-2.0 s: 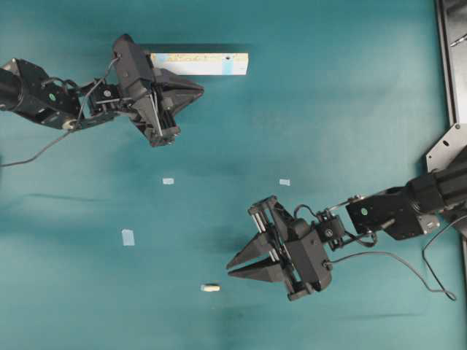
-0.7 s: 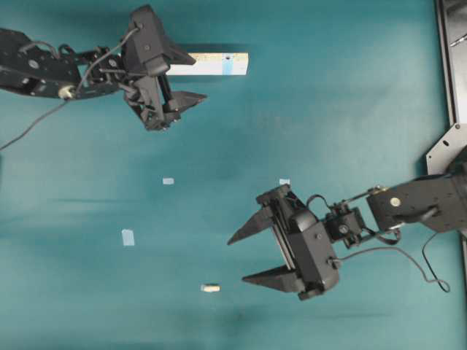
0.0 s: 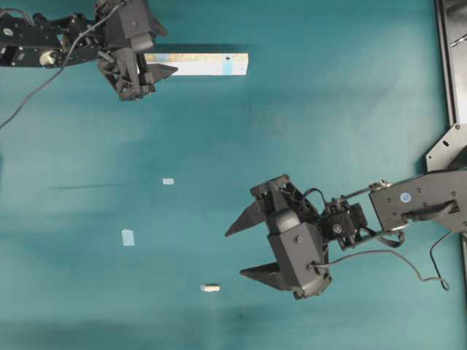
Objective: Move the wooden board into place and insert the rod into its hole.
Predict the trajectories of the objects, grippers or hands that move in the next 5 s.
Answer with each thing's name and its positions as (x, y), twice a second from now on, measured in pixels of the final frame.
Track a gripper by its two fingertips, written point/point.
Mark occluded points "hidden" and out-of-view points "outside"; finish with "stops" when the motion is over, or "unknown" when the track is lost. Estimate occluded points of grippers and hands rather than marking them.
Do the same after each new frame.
white wooden board: (185, 64) (185, 64) (185, 64) (185, 64) (185, 68) (201, 65) (238, 104) (277, 143) (297, 162) (304, 167) (311, 172)
robot's left gripper: (166, 27)/(180, 72) (163, 44)/(173, 87) (161, 36)/(174, 78) (176, 50)/(185, 82) (177, 60)/(180, 74) (188, 61)/(192, 75) (231, 107)/(234, 121) (274, 145)/(276, 160) (294, 162)/(296, 176) (303, 165)/(306, 179) (301, 166)/(304, 180)
robot's right gripper: (245, 280)/(229, 231) (245, 278)/(231, 229) (243, 279)/(230, 230) (245, 277)/(233, 228) (246, 278)/(233, 228) (245, 278)/(233, 228) (250, 277)/(236, 224) (251, 277)/(237, 222) (251, 277)/(237, 222) stops

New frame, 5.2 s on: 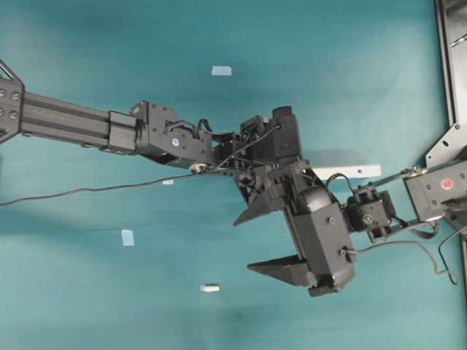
robot's left gripper: (300, 159)/(305, 188) (297, 164)/(300, 185) (263, 163)/(266, 184) (254, 160)/(256, 181) stops
robot's right gripper: (254, 274)/(239, 220) (256, 274)/(241, 220) (259, 271)/(246, 218) (251, 269)/(243, 217) (223, 300)/(217, 250) (207, 302)/(209, 256) (203, 306)/(205, 261) (202, 305)/(205, 266) (200, 303)/(203, 274) (199, 299)/(202, 278) (201, 296)/(202, 291)

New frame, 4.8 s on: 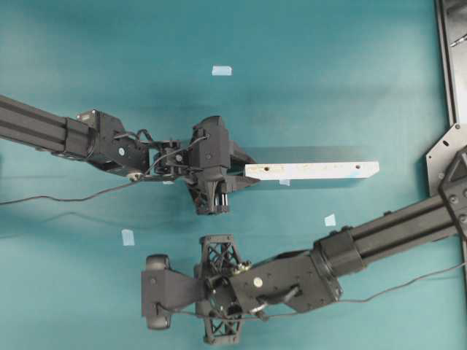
short wooden rod: hidden hidden hidden hidden (233, 216) (261, 170) (268, 146) (263, 157) (264, 163) stops
robot's right gripper: (201, 298)/(202, 285) (202, 293)/(202, 288) (194, 285)/(194, 280) (192, 263)/(192, 257) (224, 223)/(224, 217) (254, 174)/(254, 169) (268, 146)/(268, 141) (263, 156)/(263, 152) (264, 161)/(264, 157) (261, 163)/(261, 159) (262, 164)/(261, 160)

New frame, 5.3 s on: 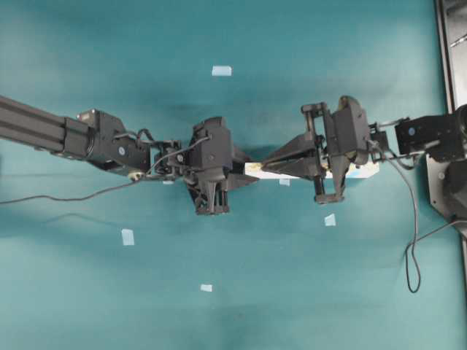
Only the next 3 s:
robot's left gripper: (254, 166)/(255, 179) (254, 166)/(255, 180) (253, 166)/(255, 180) (253, 166)/(254, 180) (252, 167)/(253, 180) (251, 160)/(253, 189) (236, 159)/(238, 195)
robot's right gripper: (267, 165)/(267, 161) (272, 165)/(272, 161) (270, 167)/(270, 163) (269, 179)/(268, 153) (278, 163)/(279, 126) (289, 164)/(290, 127) (297, 168)/(297, 132)

